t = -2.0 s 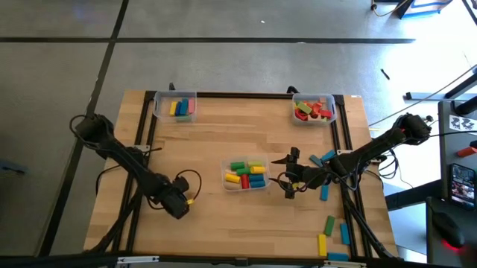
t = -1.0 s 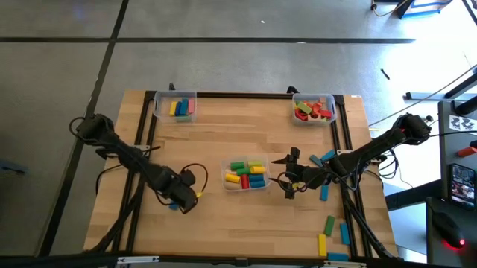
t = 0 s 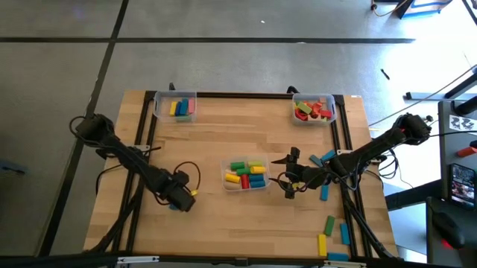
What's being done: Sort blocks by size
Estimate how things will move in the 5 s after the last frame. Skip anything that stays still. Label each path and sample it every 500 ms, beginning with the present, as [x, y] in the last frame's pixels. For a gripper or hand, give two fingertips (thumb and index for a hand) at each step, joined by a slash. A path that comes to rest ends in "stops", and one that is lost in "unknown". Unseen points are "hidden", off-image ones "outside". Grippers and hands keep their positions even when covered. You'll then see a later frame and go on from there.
blue rectangular block: [174, 203] [174, 203] hidden hidden hidden [174, 196] hidden hidden hidden hidden [186, 105]
robot's left gripper: [176, 195]/[184, 201] [175, 191]/[184, 197] [175, 191]/[184, 197] [177, 193]/[184, 199] [178, 194]/[183, 198] [184, 180]/[188, 185] [189, 131]/[194, 135] [178, 99]/[184, 102] [172, 93]/[181, 95] [203, 96]/[210, 103] [218, 121]/[222, 130]
robot's right gripper: [269, 178]/[272, 163] [269, 178]/[271, 163] [269, 178]/[271, 164] [269, 178]/[271, 164] [269, 178]/[271, 163] [269, 178]/[271, 163] [268, 170]/[273, 155] [271, 158]/[279, 145] [271, 159]/[278, 145] [273, 163]/[279, 149] [293, 175]/[300, 164]

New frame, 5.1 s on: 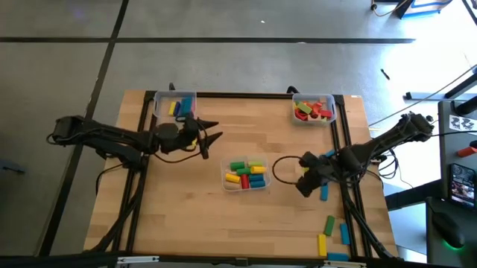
blue rectangular block: [324, 193] [324, 193] [324, 193] [324, 193] [310, 192] [295, 192] [289, 192] stops
robot's right gripper: [297, 184]/[305, 175] [318, 193]/[330, 188] [317, 194]/[326, 191] [316, 193]/[319, 190] [296, 185]/[296, 184] [294, 191]/[297, 185] [286, 196]/[291, 183] [288, 194]/[290, 188] [288, 192]/[290, 188] [288, 191]/[290, 188] [288, 196]/[291, 188]

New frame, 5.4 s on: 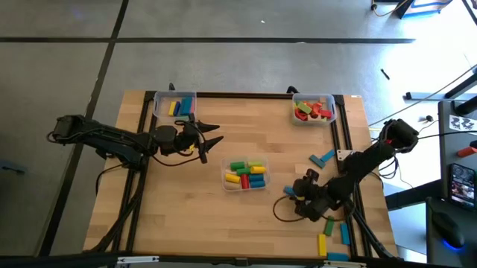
blue rectangular block: [291, 192] [292, 191] [292, 189] [291, 190] [290, 191] [282, 182] [269, 166] [256, 151] [233, 130] [203, 111] [188, 103]
robot's left gripper: [220, 127]/[223, 137] [220, 126]/[223, 136] [220, 126]/[223, 135] [220, 126]/[223, 135] [220, 126]/[223, 135] [220, 126]/[223, 135] [220, 126]/[223, 135] [212, 127]/[215, 137] [192, 115]/[196, 125] stops
robot's right gripper: [290, 197]/[294, 186] [288, 195]/[292, 185] [291, 192]/[292, 187] [289, 194]/[291, 188] [289, 195]/[291, 190] [288, 196]/[289, 191] [284, 191]/[286, 185] [260, 159]/[263, 153] [232, 131]/[235, 126] [199, 114]/[202, 110] [186, 97]/[189, 93]

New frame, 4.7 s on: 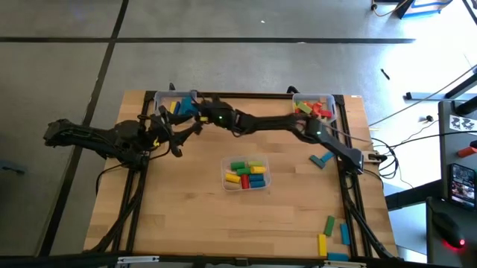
robot's right gripper: [189, 108]/[192, 103] [187, 97]/[191, 92] [192, 96]/[199, 88] [217, 89]/[224, 79] [255, 107]/[260, 96] [277, 116]/[284, 105] [306, 141]/[315, 134] [308, 158]/[316, 151] [310, 164]/[318, 158] [310, 164]/[315, 159] [310, 161]/[313, 158]

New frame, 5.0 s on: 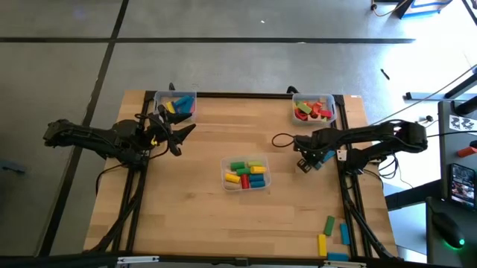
blue rectangular block: [315, 163] [312, 163] [305, 163] [301, 163] [299, 163] [298, 163] [298, 161] [296, 161] [292, 162] [284, 157] [274, 147]
robot's right gripper: [310, 161]/[313, 158] [309, 161]/[311, 159] [301, 158]/[304, 156] [298, 159]/[303, 155] [294, 163]/[302, 157] [295, 163]/[301, 159] [296, 161]/[300, 158] [296, 160]/[299, 158] [288, 162]/[292, 159] [281, 157]/[284, 153] [271, 146]/[274, 141]

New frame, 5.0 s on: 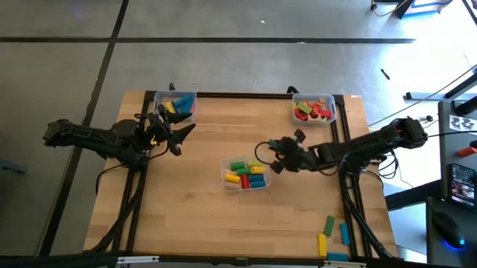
blue rectangular block: [274, 147] [247, 133] [220, 119] [199, 107] [190, 101] [188, 101] stops
human hand: outside outside outside [198, 266]/[200, 261] [198, 263]/[200, 256] [200, 263]/[202, 254] [218, 266]/[221, 259] outside outside outside outside
robot's right gripper: [271, 146]/[274, 141] [247, 135]/[250, 131] [217, 121]/[220, 117] [193, 105]/[196, 101] [187, 96]/[190, 93] [187, 99]/[194, 91] [198, 92]/[206, 83] [215, 94]/[222, 84] [256, 110]/[263, 101] [291, 132]/[298, 123] [305, 142]/[314, 135]

